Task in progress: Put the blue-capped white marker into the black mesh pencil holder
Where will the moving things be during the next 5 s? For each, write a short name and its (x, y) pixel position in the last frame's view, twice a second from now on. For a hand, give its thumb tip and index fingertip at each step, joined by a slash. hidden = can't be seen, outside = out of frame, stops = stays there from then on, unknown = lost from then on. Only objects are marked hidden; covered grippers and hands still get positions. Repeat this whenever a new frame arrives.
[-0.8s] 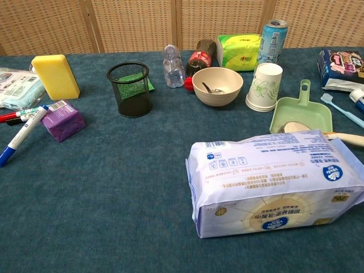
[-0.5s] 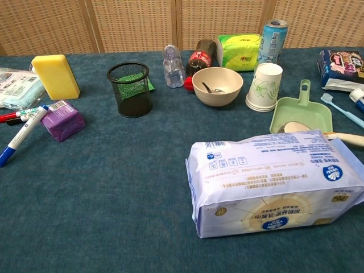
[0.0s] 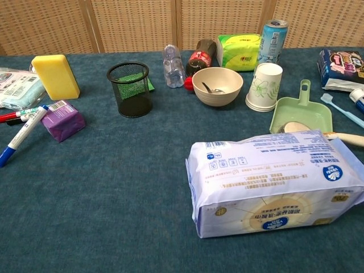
blue-capped white marker: (22, 136) (22, 136) (22, 136) (22, 136) (22, 136) (22, 136) (23, 137) (20, 131) (15, 113) (9, 63) (69, 16)
five-fingered robot hand: outside outside outside (7, 142)/(10, 121) (18, 144)/(21, 125) (28, 142)/(28, 122) (30, 139)/(28, 123) (26, 134)/(25, 121) (21, 117)/(22, 111) (13, 59)/(15, 53) (71, 9)/(71, 8)

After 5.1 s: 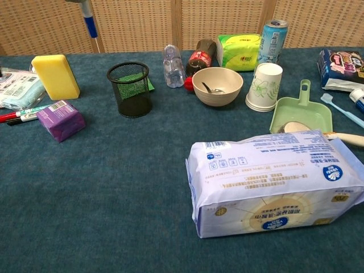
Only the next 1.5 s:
blue-capped white marker: (85, 7) (124, 31) (125, 65) (129, 80)
five-fingered robot hand: (85, 0)/(85, 0) (130, 27)/(129, 22) (127, 41)/(124, 20) (101, 19)/(99, 8)

